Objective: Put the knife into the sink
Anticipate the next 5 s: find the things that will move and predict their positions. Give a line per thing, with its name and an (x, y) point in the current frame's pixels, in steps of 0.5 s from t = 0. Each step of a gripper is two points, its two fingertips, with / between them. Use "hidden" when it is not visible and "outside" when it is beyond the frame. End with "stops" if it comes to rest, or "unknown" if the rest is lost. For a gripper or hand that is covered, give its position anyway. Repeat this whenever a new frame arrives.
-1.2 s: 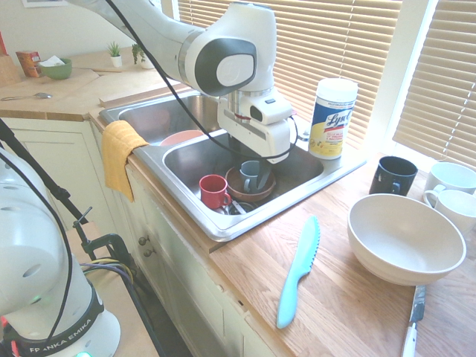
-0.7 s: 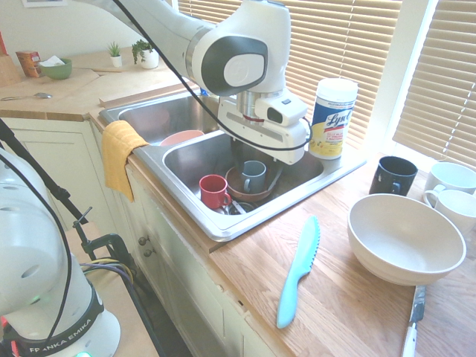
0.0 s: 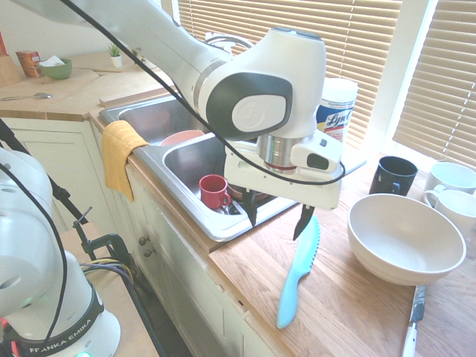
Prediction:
light blue plastic knife: (299, 271) (299, 271) (299, 271) (294, 269) (295, 260) (301, 244) (306, 219) (301, 170) (269, 152) (251, 174) (250, 198)
gripper: (297, 236)/(258, 224) (308, 270)/(267, 256) (313, 281)/(271, 267) (307, 278)/(274, 265) (299, 272)/(282, 266) (297, 269)/(289, 266) (312, 224)/(304, 221) (309, 173)/(301, 171) (264, 147)/(261, 145) (249, 173)/(246, 171) (245, 198)/(243, 195)

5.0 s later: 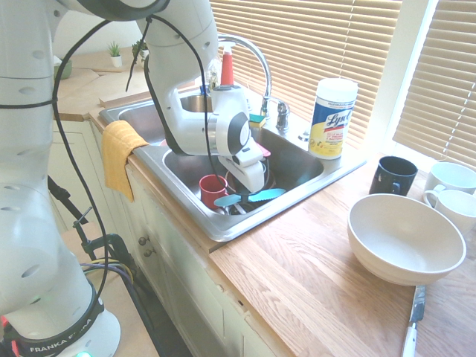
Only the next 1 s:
light blue plastic knife: (250, 198) (250, 208) hidden
gripper: (245, 198)/(243, 195) (242, 215)/(240, 212) (247, 212)/(242, 207)

